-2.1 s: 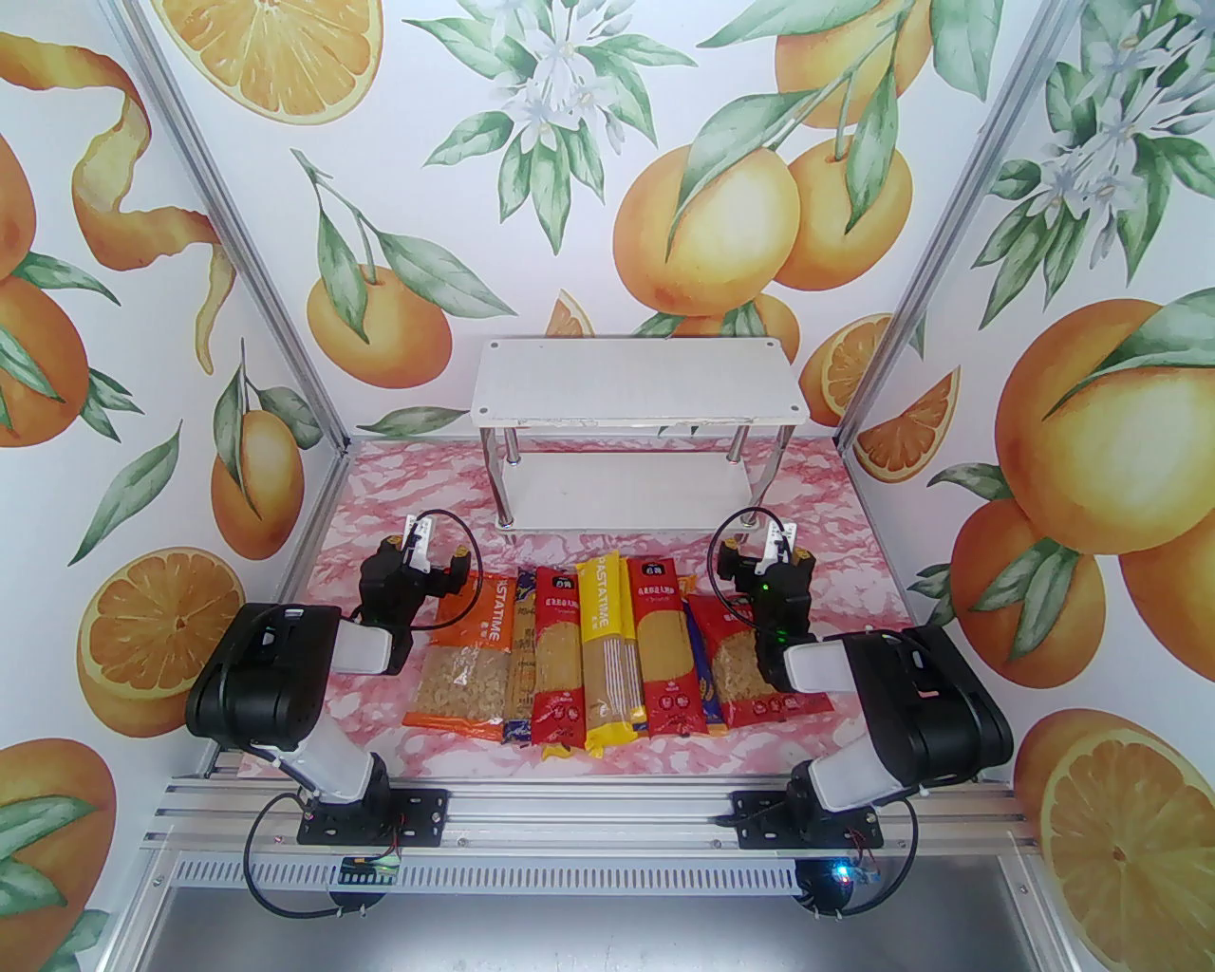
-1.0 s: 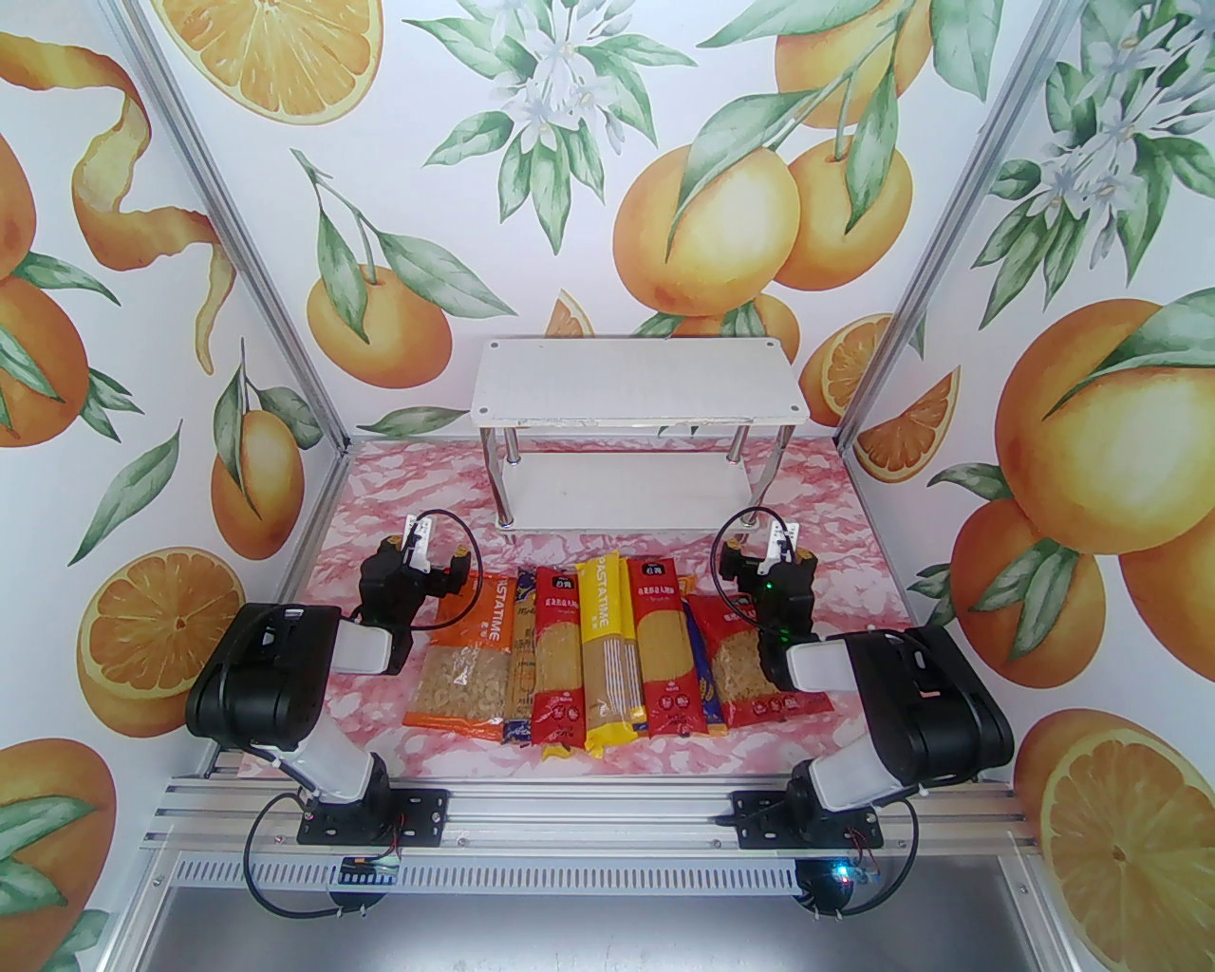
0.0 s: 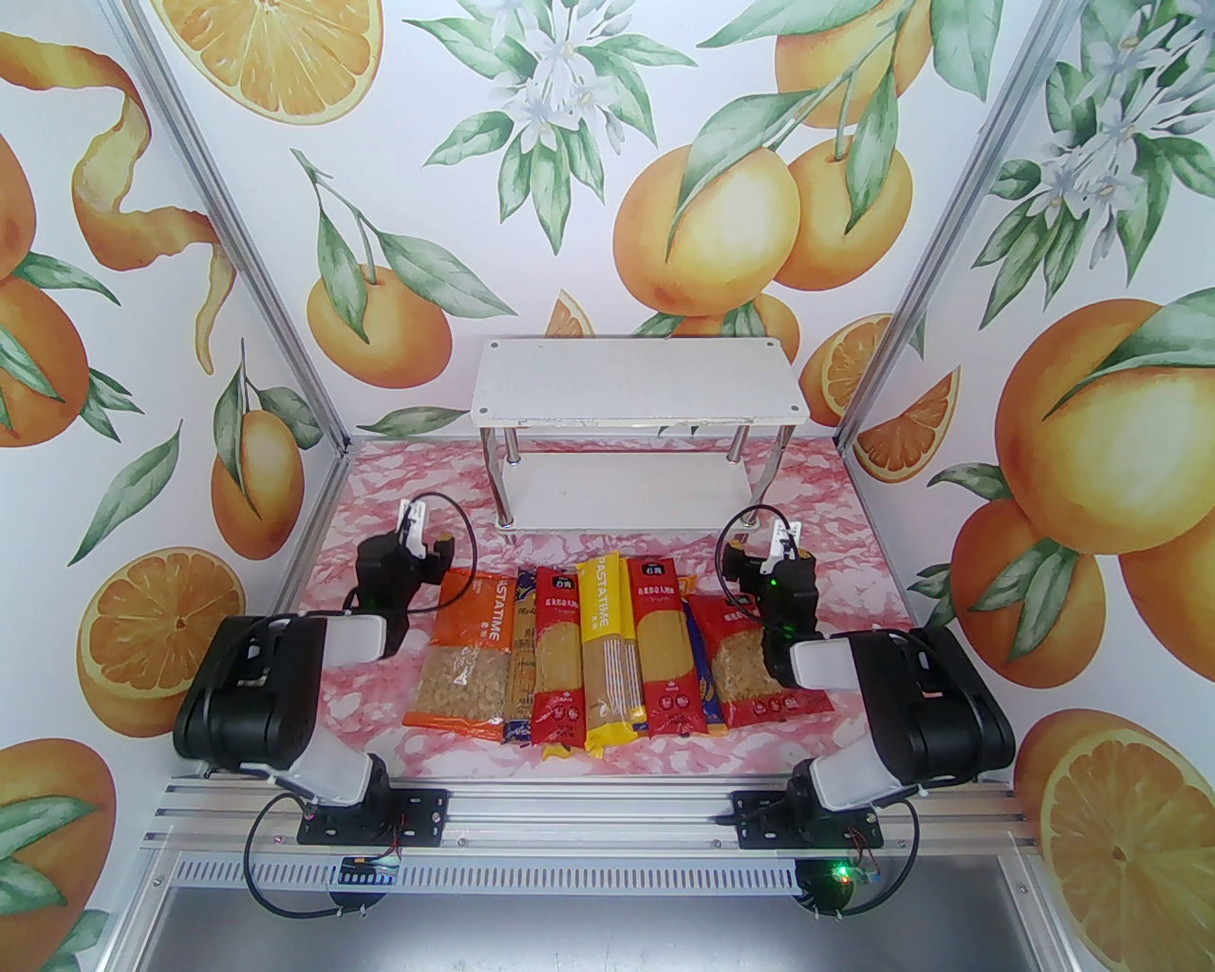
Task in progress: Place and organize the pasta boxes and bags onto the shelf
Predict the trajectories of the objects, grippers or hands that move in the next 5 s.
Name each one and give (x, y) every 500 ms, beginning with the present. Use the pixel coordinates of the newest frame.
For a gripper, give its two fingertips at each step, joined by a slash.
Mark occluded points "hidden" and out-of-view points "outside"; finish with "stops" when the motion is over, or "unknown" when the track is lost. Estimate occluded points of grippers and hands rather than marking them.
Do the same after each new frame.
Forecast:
yellow spaghetti bag: (606, 653) (606, 653) (606, 653) (606, 653) (606, 653) (606, 653) (604, 653) (603, 652) (624, 641) (658, 625) (662, 617)
left gripper: (382, 539)/(448, 539) (412, 516)/(476, 515) (438, 538)/(498, 537) (454, 573)/(509, 571) (458, 596)/(509, 594) stops
right gripper: (733, 543)/(807, 554) (748, 513)/(818, 526) (678, 573)/(738, 580) (651, 638)/(708, 640) (623, 651)/(678, 651) (589, 670)/(640, 668) (582, 673)/(630, 671) (584, 674)/(622, 671) (612, 661)/(643, 658) (656, 640)/(685, 636) (662, 636)/(691, 632)

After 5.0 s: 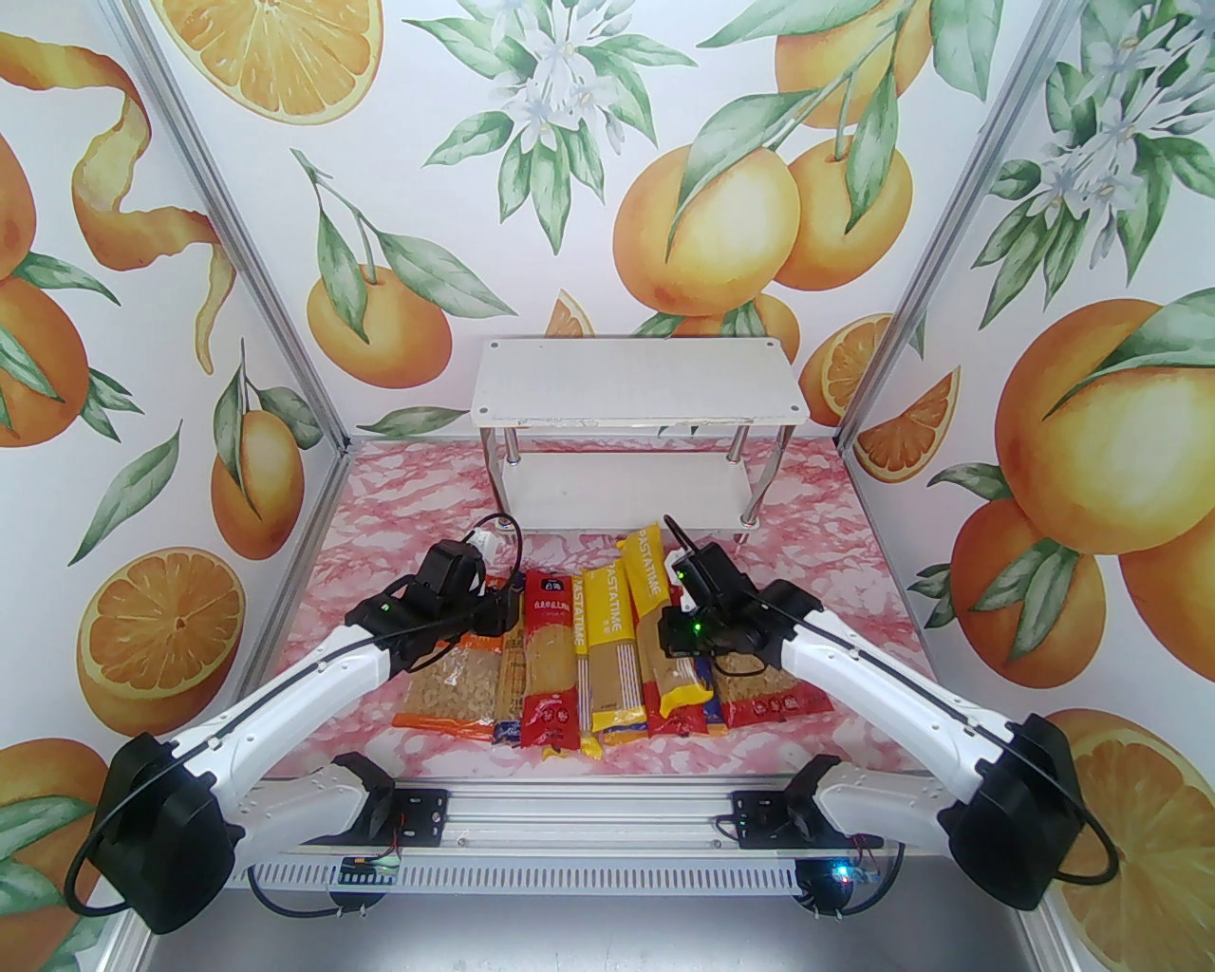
yellow spaghetti bag: (663, 617) (697, 532) (713, 505) (716, 487) (717, 478) stops
right gripper: (663, 636)/(691, 632) (687, 549)/(716, 545) (692, 527)/(723, 524) (688, 510)/(722, 507) (689, 497)/(725, 495) (694, 490)/(730, 489) (696, 487)/(734, 487) (695, 485)/(736, 486) (696, 479)/(741, 480) (693, 497)/(736, 496) (694, 499)/(736, 498)

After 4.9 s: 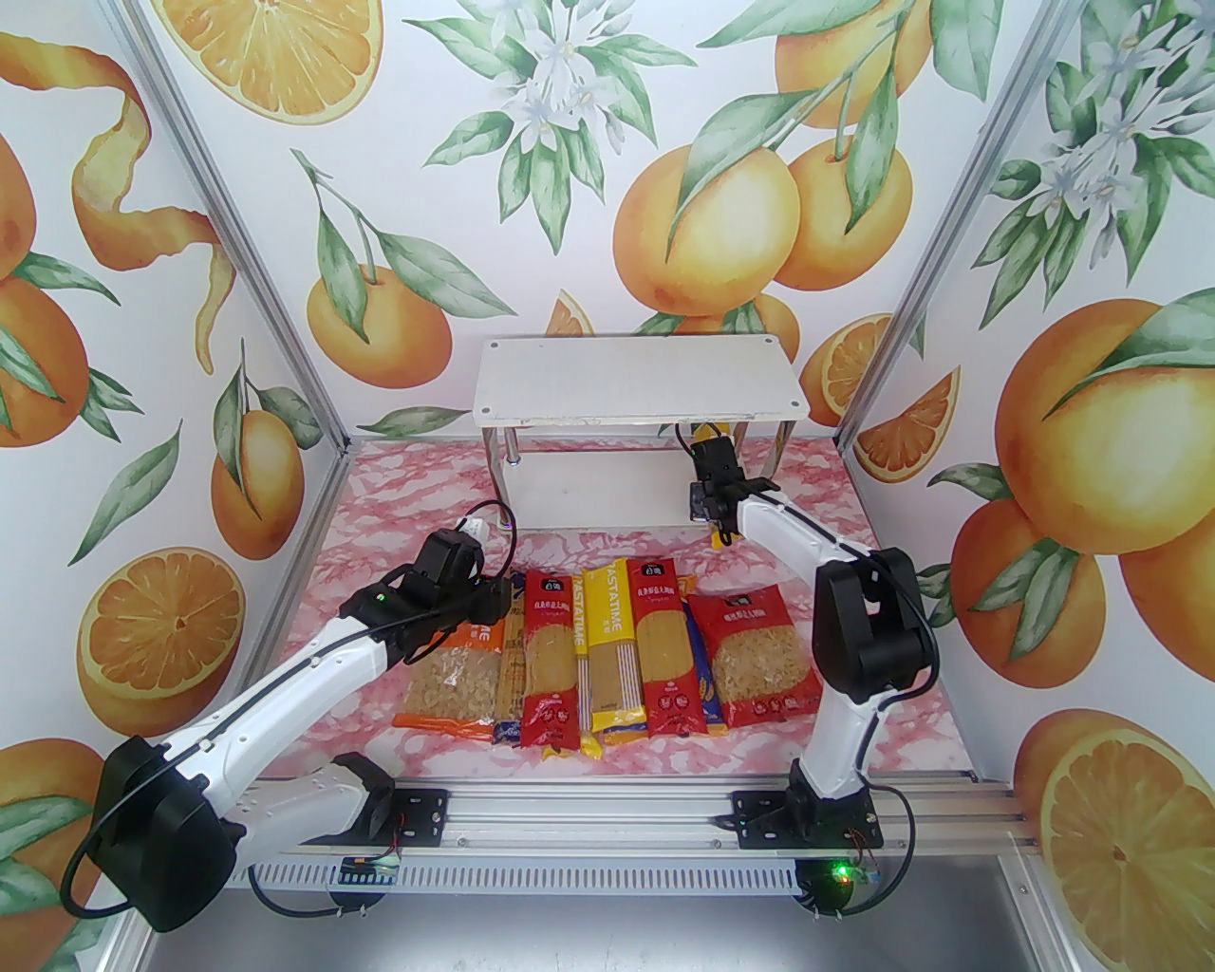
red spaghetti bag: (664, 646) (664, 646) (664, 646) (664, 646) (664, 646) (664, 644) (662, 641) (651, 622) (613, 542) (572, 508) (554, 495)
left gripper: (458, 585)/(507, 583) (456, 587)/(505, 585) (467, 597)/(517, 596) (499, 613)/(551, 615) (502, 616)/(553, 618) (500, 614)/(551, 616) (490, 608)/(542, 610) (473, 600)/(525, 600) (455, 585)/(508, 583) (440, 585)/(495, 583) (431, 588)/(487, 586)
right gripper: (693, 501)/(735, 499) (695, 493)/(739, 492) (680, 529)/(726, 529) (650, 624)/(702, 624) (635, 643)/(691, 643) (634, 653)/(685, 652) (644, 652)/(677, 650) (637, 629)/(669, 627) (603, 553)/(633, 552) (558, 518)/(587, 518) (539, 504)/(567, 505)

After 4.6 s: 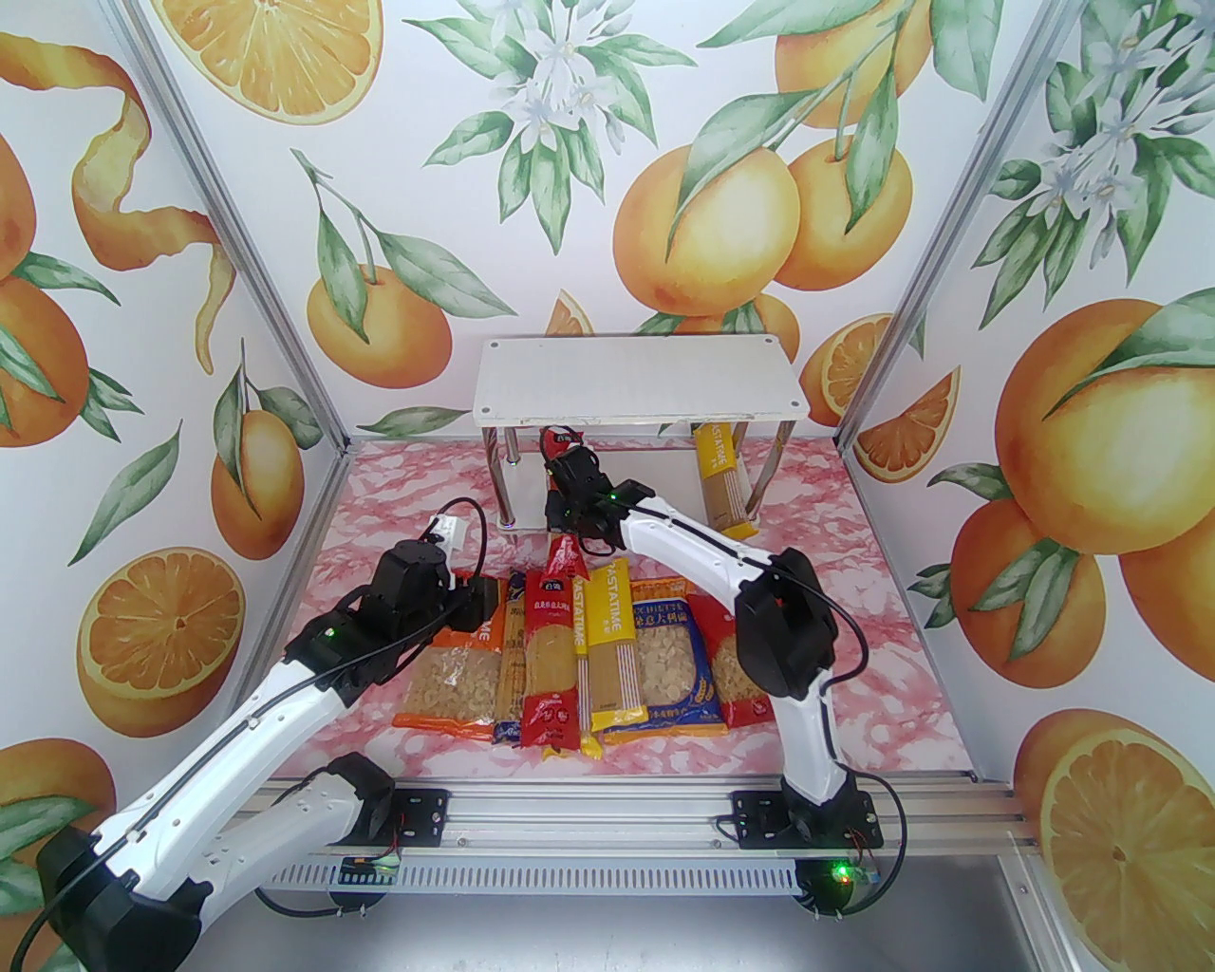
red spaghetti bag: (564, 501) (551, 494) (538, 487) stops
left gripper: (437, 585)/(492, 583) (430, 588)/(485, 587) (424, 592)/(479, 592) (419, 595)/(474, 595) (419, 598)/(474, 598) (445, 619)/(497, 621) (498, 657)/(544, 662) (523, 664)/(573, 667) (527, 669)/(580, 673) (533, 674)/(582, 675) (541, 671)/(577, 673)
right gripper: (549, 511)/(577, 511) (536, 503)/(565, 503) (524, 495)/(552, 496) (516, 485)/(549, 488) (524, 486)/(567, 490) (565, 521)/(611, 524) (618, 568)/(670, 569) (635, 573)/(688, 575) (649, 571)/(702, 573) stops

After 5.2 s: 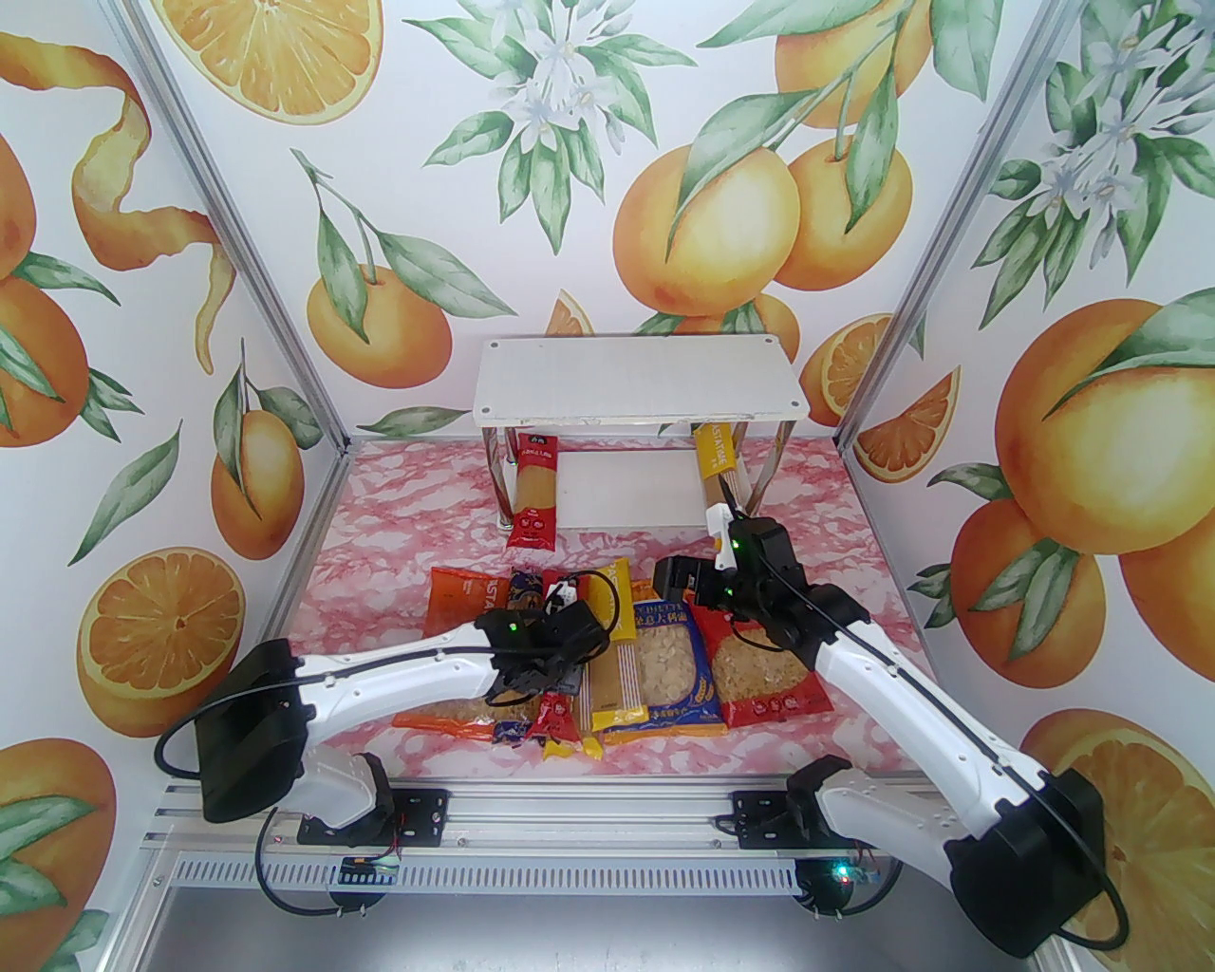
red spaghetti bag: (558, 655) (551, 589) (564, 527) (572, 485) (571, 477) (566, 475) (572, 481) stops
left gripper: (545, 670)/(575, 672) (530, 606)/(558, 608) (547, 542)/(574, 544) (561, 499)/(585, 501) (562, 493)/(586, 495) (556, 488)/(581, 490) (553, 486)/(592, 488) (550, 495)/(592, 496) (548, 503)/(589, 505) (547, 513)/(588, 515) (534, 554)/(580, 557)
right gripper: (659, 571)/(712, 573) (659, 571)/(712, 573) (650, 556)/(702, 558) (645, 543)/(697, 545) (646, 539)/(698, 541) (649, 539)/(701, 541) (651, 544)/(702, 546) (653, 548)/(705, 550) (656, 551)/(707, 553) (659, 555)/(711, 557) (650, 585)/(703, 587)

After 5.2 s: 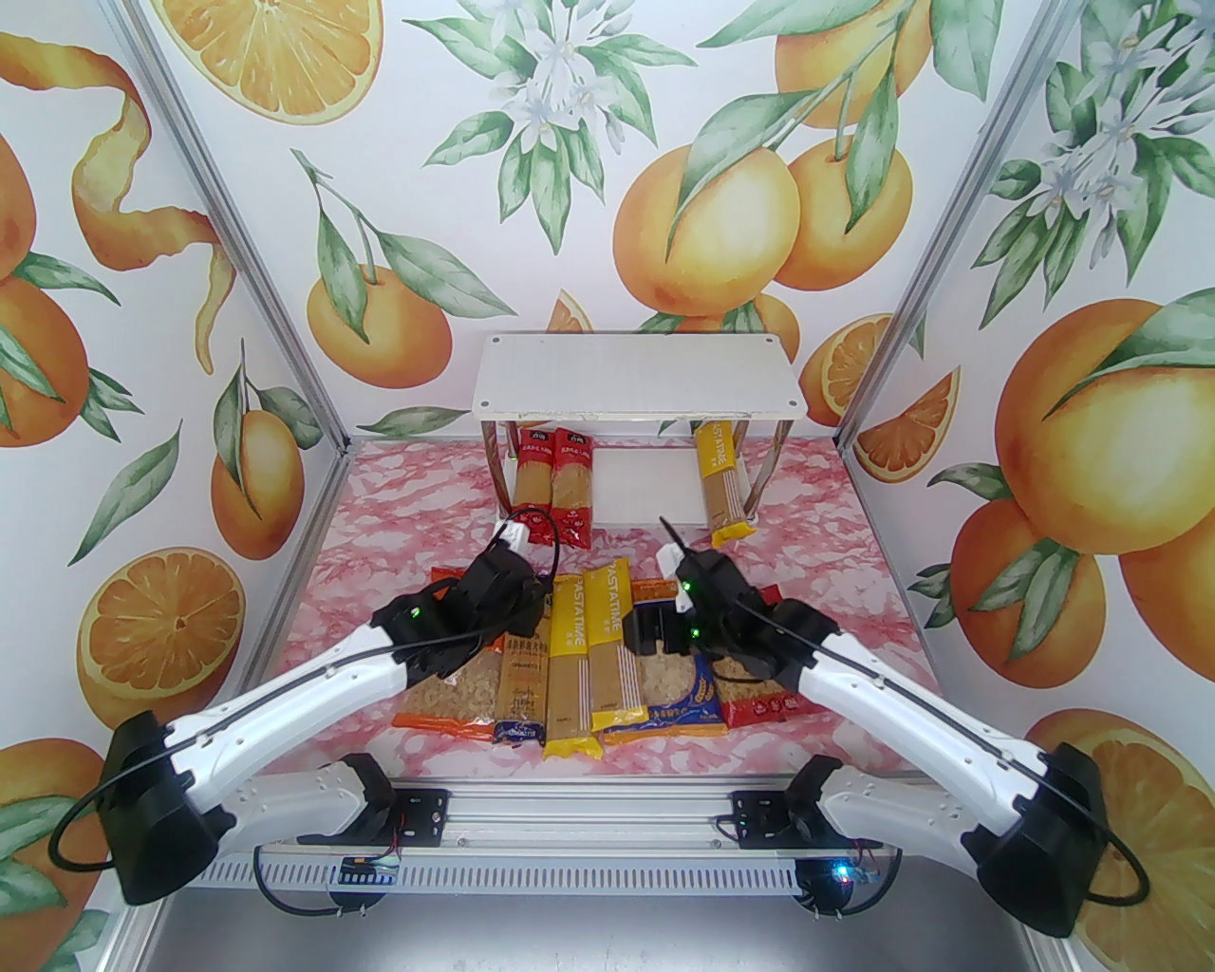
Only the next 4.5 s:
yellow spaghetti bag: (613, 646) (613, 646) (613, 646) (612, 644) (610, 631) (635, 586) (659, 541) (673, 504) (675, 481) (676, 476)
left gripper: (497, 590)/(545, 594) (467, 598)/(516, 600) (452, 602)/(503, 602) (450, 596)/(501, 596) (448, 596)/(499, 596) (449, 594)/(500, 594) (450, 592)/(501, 592) (447, 590)/(498, 590) stops
right gripper: (626, 625)/(680, 625) (600, 655)/(653, 655) (592, 661)/(645, 661) (591, 660)/(637, 658) (601, 646)/(629, 644) (626, 598)/(654, 596) (651, 550)/(678, 548) (664, 511)/(691, 509) (665, 489)/(692, 488) (666, 486)/(693, 484)

